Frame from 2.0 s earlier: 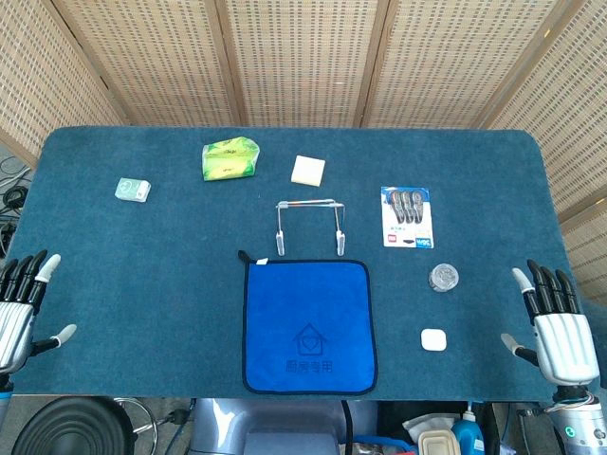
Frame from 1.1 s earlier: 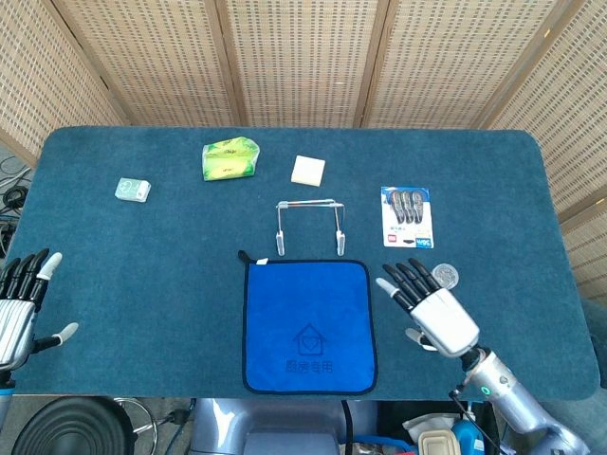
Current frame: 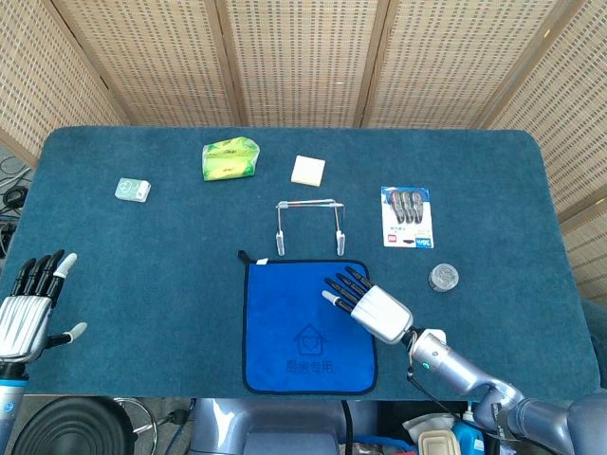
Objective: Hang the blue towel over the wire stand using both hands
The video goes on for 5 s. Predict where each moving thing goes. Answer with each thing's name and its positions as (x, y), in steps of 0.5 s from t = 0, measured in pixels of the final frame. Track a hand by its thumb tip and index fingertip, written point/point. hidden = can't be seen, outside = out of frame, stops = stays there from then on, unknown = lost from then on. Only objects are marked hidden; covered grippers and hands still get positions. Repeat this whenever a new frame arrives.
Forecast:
left robot hand: (85, 324)/(75, 254) (85, 324)/(76, 254) (86, 324)/(76, 254) (86, 324)/(75, 254) (86, 324)/(76, 254) (100, 321)/(101, 254) (173, 321)/(203, 282) (228, 321)/(265, 297) (237, 326)/(273, 301) (247, 329)/(281, 304) (249, 328)/(282, 302)
right robot hand: (365, 325)/(323, 293) (369, 323)/(330, 293) (361, 323)/(324, 293) (355, 323)/(323, 299) (351, 324)/(327, 307) (351, 323)/(333, 310) (353, 321)/(337, 309) (353, 321)/(337, 309) (353, 320)/(338, 308) stops

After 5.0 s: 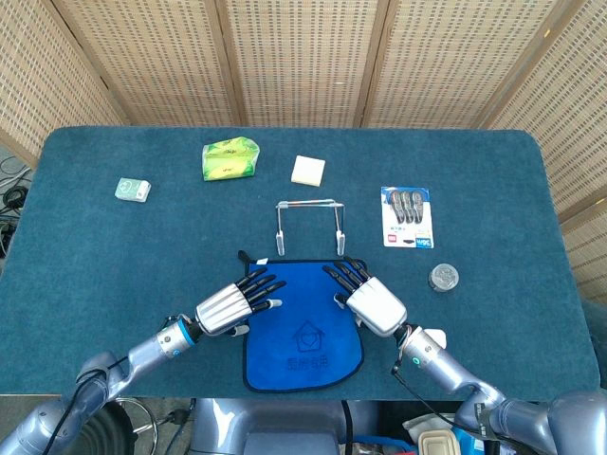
blue towel: (303, 324) (305, 323) (306, 322) (307, 318) (304, 300) (305, 272) (311, 237) (313, 208) (304, 203) (307, 210) (309, 212)
left robot hand: (249, 328)/(282, 302) (258, 322)/(282, 307) (262, 321)/(272, 316) (258, 318)/(265, 313) (254, 299)/(261, 292) (262, 268)/(269, 260) (282, 227)/(288, 218) (270, 197)/(276, 189) (255, 190)/(261, 180) (256, 202)/(262, 193) (257, 207)/(264, 199)
right robot hand: (356, 318)/(341, 307) (357, 317)/(342, 307) (358, 316)/(344, 306) (358, 313)/(345, 303) (352, 293)/(339, 283) (350, 255)/(338, 244) (346, 207)/(335, 194) (354, 180)/(344, 169) (358, 190)/(351, 178) (359, 199)/(352, 189) (362, 205)/(355, 195)

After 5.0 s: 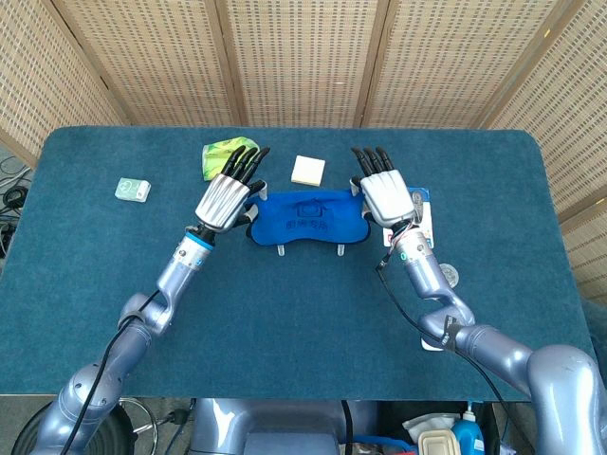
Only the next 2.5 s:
left robot hand: (257, 207)/(264, 199) (255, 207)/(261, 198) (253, 209)/(274, 161) (244, 211)/(260, 154) (227, 212)/(240, 153) (164, 259)/(159, 194)
right robot hand: (362, 205)/(355, 195) (363, 207)/(356, 197) (363, 213)/(343, 168) (367, 222)/(350, 161) (376, 223)/(361, 161) (430, 267)/(430, 204)

